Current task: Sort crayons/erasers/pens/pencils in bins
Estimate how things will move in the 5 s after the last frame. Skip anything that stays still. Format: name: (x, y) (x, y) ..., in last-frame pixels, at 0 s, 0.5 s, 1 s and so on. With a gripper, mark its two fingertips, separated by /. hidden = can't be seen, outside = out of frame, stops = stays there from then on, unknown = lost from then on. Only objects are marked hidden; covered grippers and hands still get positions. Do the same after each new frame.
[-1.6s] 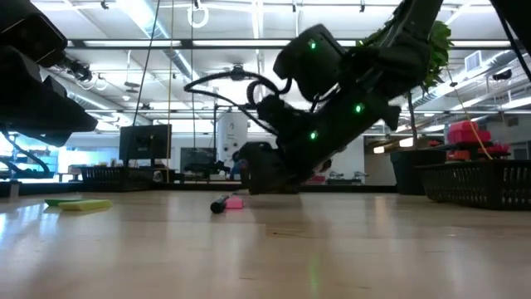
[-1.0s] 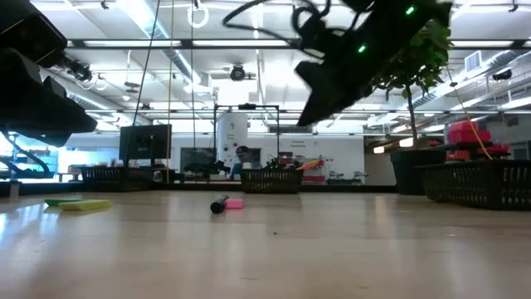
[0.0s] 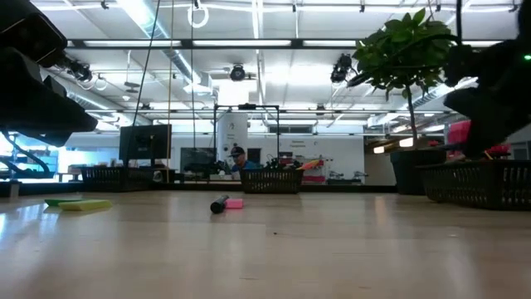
black pen: (220, 204) (220, 204) (220, 204) (220, 204) (219, 204) (218, 204) (217, 203) (218, 131) (223, 108) (224, 86) (223, 79)
robot's left gripper: (94, 125)/(93, 124) (98, 124)/(97, 123) (101, 123)/(100, 122) (102, 121)/(101, 120) (102, 122)/(100, 120) (102, 122)/(99, 120) (102, 122)/(99, 120) (101, 118)/(100, 118) (129, 20)/(126, 22) (189, 49)/(176, 73) (205, 77)/(202, 100)
robot's right gripper: (469, 153)/(472, 152) (474, 156)/(481, 154) (373, 78)/(383, 87) (272, 130)/(285, 136) (204, 173)/(224, 172) (220, 211)/(239, 206) (244, 208)/(245, 207) (240, 123)/(240, 123) (252, 102)/(252, 102) (255, 78)/(255, 78) (246, 71)/(246, 71)

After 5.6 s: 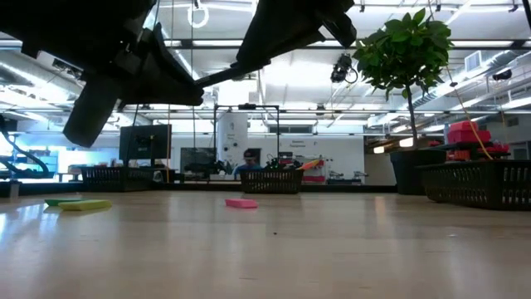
black pen: (224, 76) (214, 70) (200, 104) (170, 124) (153, 124) (147, 131) (145, 125) (140, 134) (134, 156) hidden hidden
robot's left gripper: (204, 90)/(203, 95) (205, 83)/(206, 88) (191, 115)/(191, 118) (156, 133)/(157, 135) (145, 128)/(146, 130) (136, 138)/(137, 140) (141, 122)/(142, 124) (125, 131)/(126, 132) (119, 148)/(120, 149) (118, 150)/(121, 153) (124, 143)/(125, 145)
robot's right gripper: (246, 67)/(246, 67) (257, 80)/(267, 82) (291, 78)/(305, 75) (319, 55)/(332, 53) (339, 62)/(349, 60) (310, 63)/(320, 53) (286, 112)/(291, 100) (252, 142)/(257, 136) (247, 150)/(249, 148) (224, 136)/(227, 135) (229, 140)/(232, 139)

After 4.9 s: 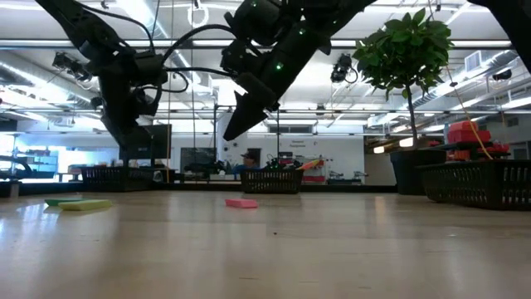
robot's left gripper: (122, 145)/(124, 148) (129, 144)/(130, 145) (170, 120)/(170, 120) (175, 78)/(175, 78) (176, 60)/(176, 59) (168, 46)/(168, 44) (163, 40)/(162, 39) (167, 27)/(166, 25) (167, 27)/(165, 25) (163, 26)/(161, 24) (162, 26)/(162, 25)
robot's right gripper: (226, 138)/(229, 137) (237, 145)/(239, 144) (229, 140)/(235, 141) (197, 105)/(209, 108) (248, 164)/(263, 162) (252, 161)/(268, 162) (239, 161)/(256, 159) (250, 176)/(266, 172) (253, 184)/(268, 179) (251, 199)/(265, 194) (237, 220)/(255, 218)

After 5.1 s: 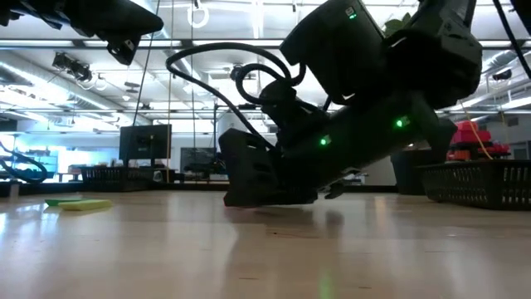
pink eraser: hidden (237, 203) (255, 191) (357, 115) hidden hidden hidden hidden hidden hidden hidden
robot's left gripper: (162, 26)/(161, 24) (162, 27)/(161, 26) (162, 28)/(161, 26) (162, 30)/(160, 27) (162, 28)/(161, 27) (162, 29)/(161, 27) (162, 29)/(161, 27) (163, 37)/(163, 36) (145, 87)/(145, 86) (121, 137)/(119, 136) (120, 147)/(114, 149)
robot's right gripper: (236, 222)/(254, 219) (238, 214)/(246, 212) (241, 192)/(247, 190) (390, 99)/(391, 102) outside outside outside outside (359, 64)/(363, 74) (320, 62)/(326, 73) (324, 64)/(328, 75)

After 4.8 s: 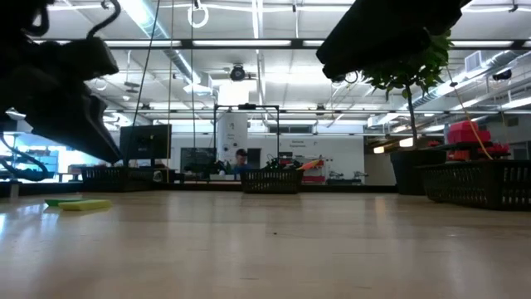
green eraser: (65, 202) (65, 202) (65, 202) (65, 202) (65, 202) (65, 202) (64, 202) (63, 202) hidden hidden (145, 175)
yellow eraser: (85, 204) (85, 204) (85, 204) (85, 204) (85, 204) (85, 204) (85, 204) (85, 204) (91, 205) (97, 205) (103, 206)
robot's left gripper: (120, 158)/(116, 159) (89, 147)/(78, 146) (89, 166)/(80, 164) (83, 179)/(73, 180) (78, 190)/(63, 193) (84, 193)/(70, 197) (81, 190)/(67, 191) (77, 200)/(67, 200) (90, 213)/(82, 216) (104, 211)/(97, 215) (134, 187)/(128, 192)
robot's right gripper: (322, 63)/(327, 74) (328, 66)/(328, 76) (329, 67)/(328, 75) (330, 69)/(329, 77) (328, 69)/(328, 76) (323, 72)/(324, 78) stops

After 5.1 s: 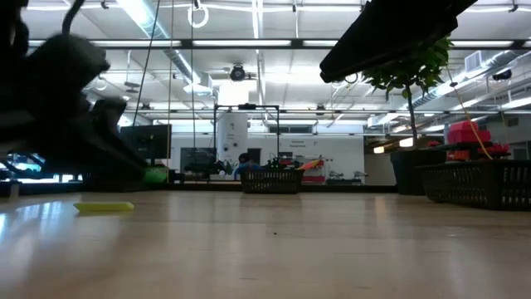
green eraser: (145, 175) (210, 52) (236, 60) (242, 46) (245, 39) (247, 46) (254, 59) (301, 71) (407, 82) hidden hidden
robot's left gripper: (147, 172)/(142, 177) (215, 53)/(212, 52) (241, 64)/(241, 52) (246, 56)/(246, 42) (250, 43)/(250, 29) (250, 44)/(250, 30) (250, 44)/(250, 30) (254, 32)/(253, 17) (237, 59)/(233, 50) (220, 97)/(217, 93) (221, 96)/(219, 92)
robot's right gripper: (325, 74)/(325, 79) (332, 28)/(320, 36) (314, 21)/(297, 15) (273, 49)/(265, 42) (259, 39)/(253, 35) (254, 40)/(252, 39) (255, 43)/(254, 42) (269, 66)/(268, 65) (383, 93)/(379, 92) outside outside

